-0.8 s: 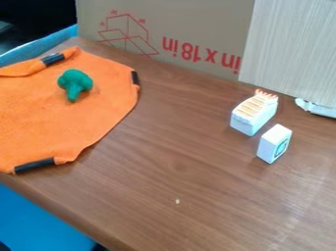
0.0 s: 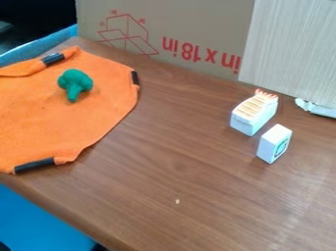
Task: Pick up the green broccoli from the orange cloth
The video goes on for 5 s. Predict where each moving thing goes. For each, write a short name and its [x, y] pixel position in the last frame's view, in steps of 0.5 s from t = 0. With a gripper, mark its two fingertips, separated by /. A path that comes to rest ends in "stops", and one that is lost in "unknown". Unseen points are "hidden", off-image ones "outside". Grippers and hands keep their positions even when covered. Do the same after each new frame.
green toy broccoli: [75, 83] [75, 83] [75, 83] [75, 83] [76, 82] [78, 78] [99, 68] [128, 66] [151, 76] [173, 86] [182, 81]
black robot gripper: outside outside [10, 75]/[39, 70] [35, 82]/[69, 79] [50, 83]/[86, 80] [57, 80]/[92, 76] [78, 71]/[114, 68] [105, 70]/[143, 66] [129, 79]/[166, 76] [153, 88]/[190, 86] [162, 83]/[199, 79]

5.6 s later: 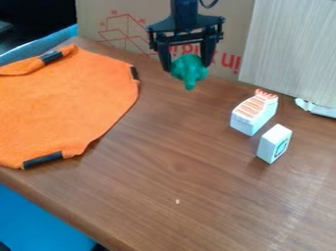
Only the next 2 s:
green toy broccoli: [189, 70] [182, 68] [180, 68] [182, 80] [183, 87]
black robot gripper: [168, 72]/[205, 67] [160, 69]/[198, 65] [159, 68]/[197, 65] [162, 79]/[199, 76] [165, 86]/[200, 82]

